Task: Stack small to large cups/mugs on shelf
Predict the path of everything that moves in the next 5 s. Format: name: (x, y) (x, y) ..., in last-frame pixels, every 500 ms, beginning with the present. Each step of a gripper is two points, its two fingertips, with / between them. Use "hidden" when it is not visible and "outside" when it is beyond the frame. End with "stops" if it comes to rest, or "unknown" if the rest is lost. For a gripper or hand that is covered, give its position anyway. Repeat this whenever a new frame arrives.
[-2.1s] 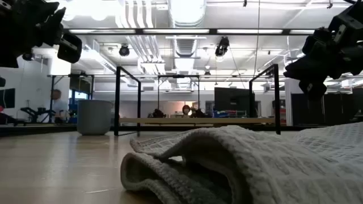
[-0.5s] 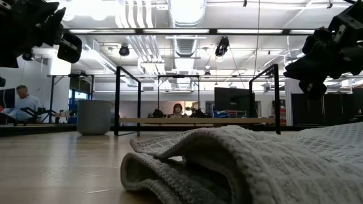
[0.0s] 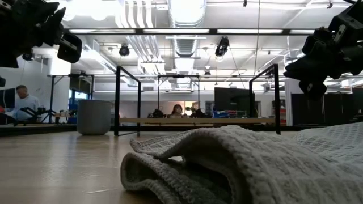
robot's left gripper: (64, 13)/(61, 10) (64, 13)/(61, 10) (89, 27)/(87, 24) (97, 22)/(96, 19) (110, 46)/(110, 45) (106, 62)/(106, 61) (95, 73)/(95, 73) (85, 85)/(82, 84) (100, 91)/(98, 91) (99, 99)/(97, 99) (95, 85)/(94, 84)
robot's right gripper: (285, 70)/(284, 74) (285, 70)/(284, 74) (279, 51)/(278, 55) (278, 43)/(277, 47) stops

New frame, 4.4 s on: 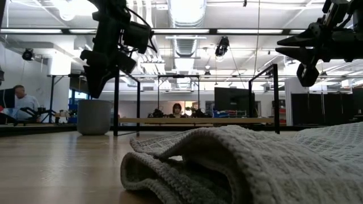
gray mug: (94, 117) (94, 117) (94, 117) (94, 117) (95, 117) (95, 117) (95, 117) (95, 117) (95, 117) (94, 116) (89, 108)
robot's left gripper: (96, 99)/(93, 99) (97, 89)/(95, 88) (83, 88)/(83, 88) (89, 99)/(90, 99) (86, 93)/(87, 94) (79, 93)/(81, 94) (85, 97)/(85, 97) (85, 97)/(82, 98) (87, 98)/(83, 98) (87, 106)/(83, 107) (86, 107)/(85, 107)

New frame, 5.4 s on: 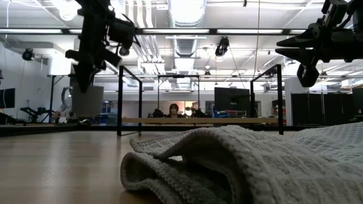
gray mug: (86, 101) (109, 77) (133, 53) (153, 45) (163, 63) (159, 79) (156, 87) (153, 93) (150, 100) stops
robot's left gripper: (86, 91)/(86, 91) (108, 56)/(108, 56) (137, 26)/(137, 26) (153, 35)/(153, 35) (161, 54)/(161, 54) (156, 71)/(156, 71) (157, 81)/(157, 81) (156, 89)/(156, 89) (152, 90)/(152, 90) (152, 92)/(152, 92) (150, 93)/(150, 93)

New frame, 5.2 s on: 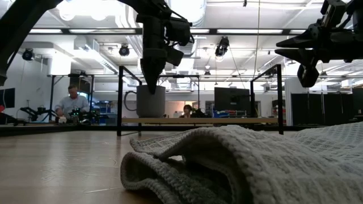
gray mug: (149, 101) (150, 101) (154, 101) (155, 101) stops
robot's left gripper: (153, 94)/(153, 94) (158, 94)/(158, 94) (164, 93)/(165, 93) (166, 93)/(166, 93) (167, 91)/(168, 90) (158, 80)/(158, 79) (159, 63)/(159, 62) (140, 43)/(139, 41) stops
robot's right gripper: (276, 47)/(275, 51) (276, 47)/(275, 51) (276, 47)/(275, 51) (276, 47)/(275, 51) (276, 47)/(275, 51) (276, 46)/(275, 50) outside/(278, 5) outside outside outside outside

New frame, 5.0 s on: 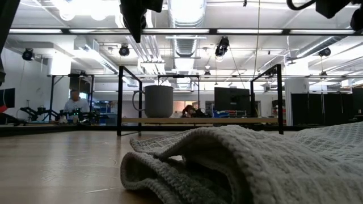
dark teal cup: hidden hidden hidden hidden hidden hidden (348, 52) (291, 30) (234, 9) (222, 24) (210, 40)
robot's right gripper: outside outside outside outside outside outside outside (276, 0)/(276, 0) (252, 2)/(252, 2) (233, 3)/(233, 3) (221, 27)/(221, 27)

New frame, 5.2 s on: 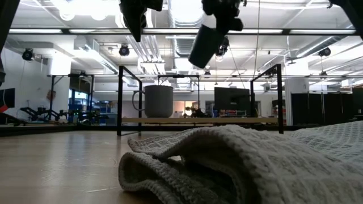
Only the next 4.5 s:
dark teal cup: (205, 46) (200, 72) (200, 81) (201, 92) (201, 97) stops
robot's left gripper: (139, 42)/(139, 40) (139, 42)/(139, 41) (142, 42)/(141, 40) (145, 41)/(145, 40) (146, 41)/(146, 40) (146, 41)/(146, 40) (146, 41)/(146, 40) (148, 41)/(148, 39) (146, 41)/(146, 40) (133, 20)/(134, 16)
robot's right gripper: (217, 41)/(217, 41) (210, 67)/(210, 67) (212, 73)/(212, 73) (212, 83)/(212, 83) (211, 85)/(212, 85) (210, 86)/(211, 86) (205, 86)/(206, 86) (205, 84)/(206, 84) (209, 67)/(210, 67) (217, 14)/(217, 16)

